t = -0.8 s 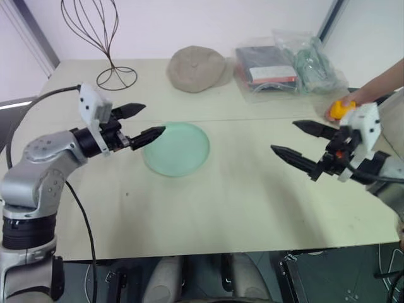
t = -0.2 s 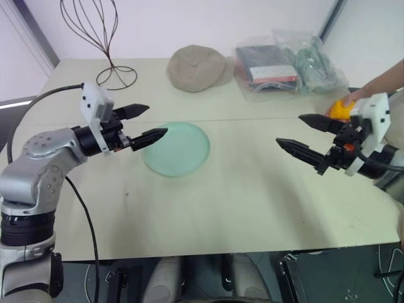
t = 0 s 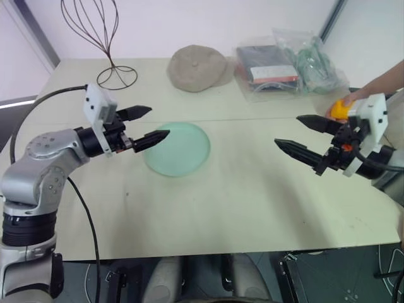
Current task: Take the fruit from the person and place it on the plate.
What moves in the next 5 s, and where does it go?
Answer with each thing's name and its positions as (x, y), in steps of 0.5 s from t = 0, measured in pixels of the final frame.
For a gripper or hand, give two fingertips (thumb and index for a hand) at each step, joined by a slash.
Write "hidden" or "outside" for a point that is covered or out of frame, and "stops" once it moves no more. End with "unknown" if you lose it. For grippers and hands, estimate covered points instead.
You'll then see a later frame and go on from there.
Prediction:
yellow-orange toy fruit: (342, 110) (316, 95) (267, 81) (216, 75) (216, 74) (214, 72) (212, 71) (211, 71) (209, 70) (197, 109) (179, 144)
left gripper: (152, 109)/(170, 131) (153, 110)/(171, 132) (155, 105)/(173, 127) (155, 92)/(176, 113) (151, 87)/(173, 107) (147, 89)/(169, 108) (143, 90)/(166, 109) (140, 90)/(164, 108) (137, 89)/(161, 107) (131, 120)/(153, 138) (123, 141)/(144, 160)
right gripper: (296, 117)/(274, 140) (295, 122)/(273, 144) (294, 119)/(270, 139) (279, 104)/(253, 121) (254, 84)/(226, 97) (240, 74)/(211, 83) (232, 73)/(205, 81) (226, 72)/(201, 81) (221, 70)/(197, 81) (206, 108)/(187, 121) (187, 140)/(173, 156)
person's hand: (345, 104)/(329, 117) (319, 83)/(303, 102) (270, 68)/(258, 79) (219, 65)/(212, 58) (221, 66)/(211, 57) (222, 65)/(209, 56) (221, 55)/(208, 54) (222, 40)/(210, 52) (223, 25)/(212, 50) (296, 81)/(290, 84) (325, 104)/(323, 98)

